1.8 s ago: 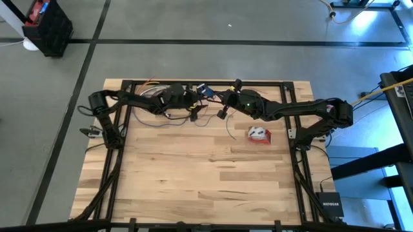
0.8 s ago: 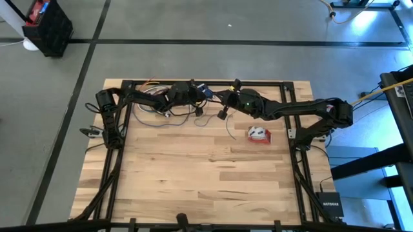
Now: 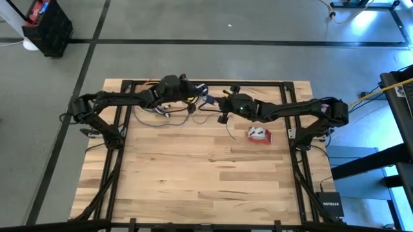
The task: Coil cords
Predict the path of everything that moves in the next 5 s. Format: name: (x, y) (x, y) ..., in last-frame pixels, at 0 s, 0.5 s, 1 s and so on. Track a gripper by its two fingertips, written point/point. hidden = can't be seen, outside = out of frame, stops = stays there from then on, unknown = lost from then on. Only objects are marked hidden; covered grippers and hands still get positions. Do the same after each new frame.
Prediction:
thin pale pink wire: (218, 116) (218, 115) (218, 115) (218, 115) (217, 115) (217, 114) (218, 112) (218, 112) (221, 112) (223, 110) (225, 108)
robot's left gripper: (203, 91)/(203, 92) (209, 99)/(209, 99) (200, 95)/(201, 98) (208, 95)/(210, 101) (210, 93)/(212, 98) (210, 94)/(210, 94) (202, 82)/(202, 83) (209, 98)/(209, 98) (213, 107)/(213, 107) stops
robot's right gripper: (216, 98)/(216, 98) (217, 91)/(217, 91) (218, 89)/(218, 89) (218, 89)/(218, 89) (218, 89)/(218, 89) (217, 91)/(217, 91) (217, 96)/(217, 96) (217, 93)/(217, 93) (210, 91)/(210, 91) (217, 87)/(217, 87) (226, 81)/(226, 81)

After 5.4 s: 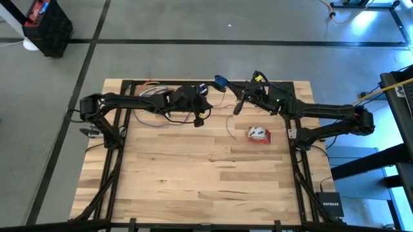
robot's left gripper: (212, 107)/(212, 107) (212, 100)/(212, 106) (220, 106)/(220, 112) (221, 106)/(221, 107) (212, 90)/(212, 90) (205, 86)/(205, 86) (206, 93)/(206, 93) (211, 94)/(211, 94) (215, 106)/(215, 107) (196, 100)/(197, 104) (198, 97)/(199, 102)
robot's right gripper: (226, 83)/(226, 83) (226, 84)/(226, 84) (226, 84)/(226, 84) (226, 84)/(226, 84) (224, 92)/(224, 92) (222, 94)/(222, 94) (215, 92)/(215, 92) (214, 90)/(214, 90) stops

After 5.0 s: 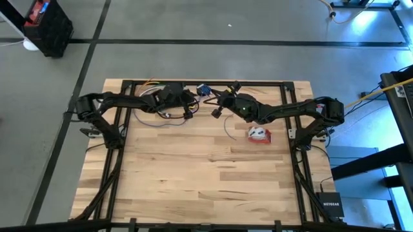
robot's left gripper: (198, 97)/(199, 102) (201, 94)/(202, 99) (195, 86)/(195, 87) (194, 89)/(194, 89) (204, 96)/(204, 96) (210, 99)/(210, 100) (208, 97)/(209, 102) (208, 103)/(210, 108) (204, 101)/(205, 107) stops
robot's right gripper: (212, 90)/(212, 90) (212, 90)/(212, 90) (211, 92)/(211, 92) (211, 96)/(211, 96) (208, 95)/(208, 95) (206, 94)/(206, 94) (205, 94)/(205, 94) (204, 94)/(204, 94) (204, 93)/(204, 93) (203, 92)/(203, 92) (204, 98)/(204, 98)

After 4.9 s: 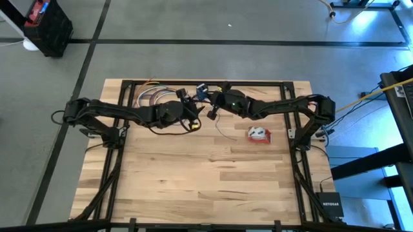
robot's left gripper: (202, 100)/(204, 105) (205, 98)/(207, 103) (208, 92)/(212, 102) (202, 90)/(207, 99) (205, 96)/(207, 106) (201, 102)/(202, 111) (196, 98)/(199, 108) (194, 111)/(197, 118) (201, 104)/(204, 111) (201, 104)/(201, 105) (197, 104)/(197, 104)

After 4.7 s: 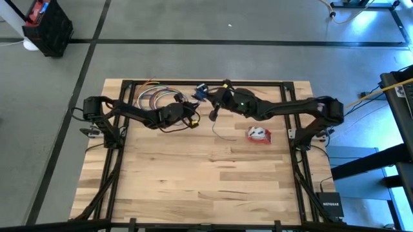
thin pale pink wire: (212, 119) (212, 119) (208, 116) (204, 116) (204, 117) (205, 119) (205, 120) (203, 120) (202, 120) (200, 120) (198, 120)
robot's left gripper: (199, 104)/(199, 104) (196, 104)/(196, 104) (192, 98)/(192, 98) (184, 90)/(184, 90) (192, 98)/(192, 98) (206, 106)/(206, 106) (208, 111)/(208, 111) (202, 113)/(204, 120) (193, 115)/(194, 123) (198, 106)/(200, 112) (199, 106)/(199, 107)
robot's right gripper: (202, 95)/(202, 95) (213, 93)/(213, 93) (219, 103)/(219, 103) (216, 106)/(216, 105) (212, 101)/(212, 101) (206, 99)/(206, 99) stops

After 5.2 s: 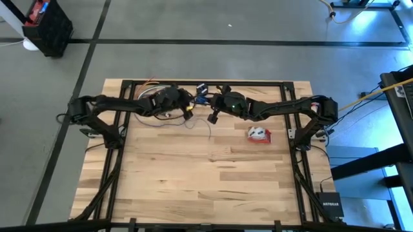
thin pale pink wire: (197, 121) (197, 119) (197, 120) (196, 120) (196, 121) (196, 121) (196, 121) (196, 121) (197, 121) (202, 123) (207, 125)
robot's left gripper: (195, 99)/(195, 99) (189, 95)/(189, 95) (196, 100)/(196, 100) (202, 107)/(204, 111) (186, 104)/(188, 110) (182, 104)/(183, 109) (188, 110)/(189, 115) (188, 108)/(189, 113) (191, 110)/(191, 111) (200, 111)/(200, 111) (199, 111)/(199, 112)
robot's right gripper: (205, 99)/(205, 99) (205, 100)/(205, 100) (202, 100)/(202, 100) (202, 101)/(202, 101) (201, 101)/(201, 101) (201, 102)/(201, 102) (201, 102)/(201, 102) (201, 102)/(201, 102) (201, 102)/(201, 102) (197, 103)/(197, 103) (197, 105)/(197, 105)

